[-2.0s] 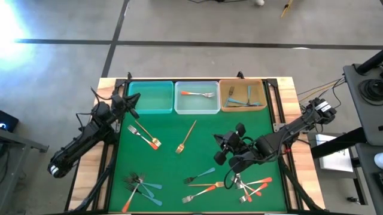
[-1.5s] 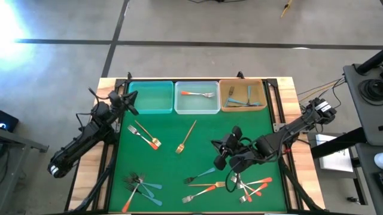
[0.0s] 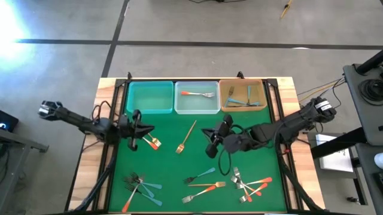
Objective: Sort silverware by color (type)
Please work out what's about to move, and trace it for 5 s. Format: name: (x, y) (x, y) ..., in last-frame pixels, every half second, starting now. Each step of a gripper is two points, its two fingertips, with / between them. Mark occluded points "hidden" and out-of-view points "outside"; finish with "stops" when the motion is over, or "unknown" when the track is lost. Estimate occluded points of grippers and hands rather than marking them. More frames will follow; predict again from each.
gold fork: (202, 130) (198, 129) (194, 128) (191, 128) (191, 128) (183, 119) (165, 98) (152, 86) (156, 93) stops
robot's left gripper: (155, 128)/(155, 128) (172, 129)/(172, 136) (192, 129)/(193, 135) (200, 130)/(202, 136) (199, 135)/(200, 135) (194, 128)/(194, 128) (160, 93)/(160, 93) (151, 84)/(152, 84) (154, 88)/(154, 89) (162, 113)/(163, 115) (140, 136)/(141, 138)
robot's right gripper: (202, 130)/(202, 130) (195, 121)/(195, 121) (193, 122)/(193, 122) (191, 125)/(191, 125) (192, 125)/(192, 125) (195, 122)/(197, 119) (212, 124)/(215, 118) (213, 121)/(215, 116) (214, 121)/(217, 116) (218, 121)/(221, 117) (219, 122)/(221, 117)

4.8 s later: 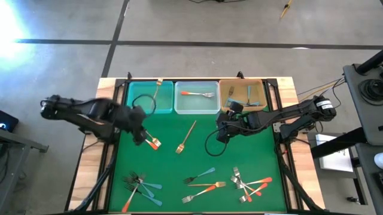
robot's left gripper: (144, 129)/(145, 130) (139, 141)/(140, 142) (141, 146)/(141, 148) (146, 146)/(146, 149) (147, 141)/(146, 143) (148, 139)/(148, 141) (144, 139)/(144, 141) (149, 141)/(149, 143) stops

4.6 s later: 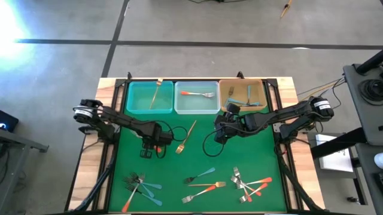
silver fork with orange handle: (146, 140) (146, 140) (146, 140) (149, 145) (155, 149) (157, 153) stops
robot's left gripper: (149, 143)/(148, 145) (152, 142)/(151, 144) (150, 143)/(150, 144) (150, 146)/(150, 146) (167, 142)/(167, 142) (156, 150)/(156, 150) (158, 156)/(158, 158) (161, 152)/(161, 156) (159, 150)/(159, 154) (159, 153)/(159, 153) (163, 153)/(163, 153)

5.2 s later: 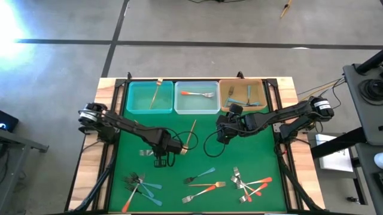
silver fork with orange handle: (159, 152) (163, 143) (167, 133) (171, 124) (182, 101) (193, 95) (200, 97) (200, 102) stops
robot's left gripper: (161, 151)/(161, 151) (163, 144)/(163, 144) (166, 124)/(166, 124) (178, 120)/(178, 120) (186, 99)/(186, 99) (193, 85)/(193, 85) (191, 97)/(192, 100) (188, 118)/(188, 121) (186, 124)/(188, 127) (188, 136)/(191, 139) (187, 138)/(189, 142)
robot's right gripper: (220, 123)/(222, 118) (220, 123)/(222, 118) (214, 122)/(216, 118) (212, 124)/(215, 119) (211, 121)/(213, 116) (211, 121)/(213, 117) (215, 122)/(217, 117) stops

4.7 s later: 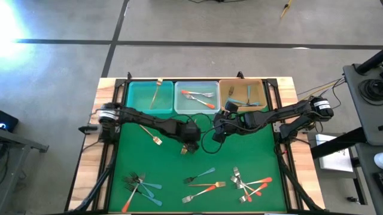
gold fork: (189, 137) (191, 138) hidden hidden (150, 100) (153, 103) stops
robot's left gripper: (187, 137)/(191, 141) (188, 139)/(189, 139) (181, 122)/(181, 122) (151, 95)/(151, 95) (147, 96)/(147, 96) (147, 106)/(152, 110) (145, 125)/(149, 132) (154, 132)/(155, 139) (153, 130)/(157, 135) (153, 130)/(159, 132) (144, 138)/(153, 137)

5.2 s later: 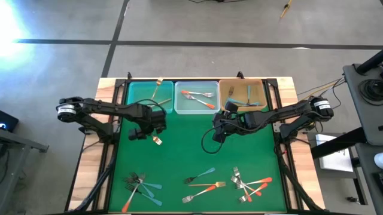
gold fork: (148, 133) (148, 133) (148, 133) (151, 131) (152, 124) (153, 115) (155, 114) (155, 106) (155, 95) (152, 94) (151, 97)
robot's left gripper: (147, 138)/(157, 135) (148, 136)/(155, 130) (149, 136)/(154, 131) (152, 133)/(152, 133) (155, 128)/(155, 128) (155, 118)/(155, 118) (159, 119)/(159, 119) (155, 101)/(155, 101) (154, 94)/(154, 94) (149, 89)/(155, 84) (153, 114)/(165, 113)

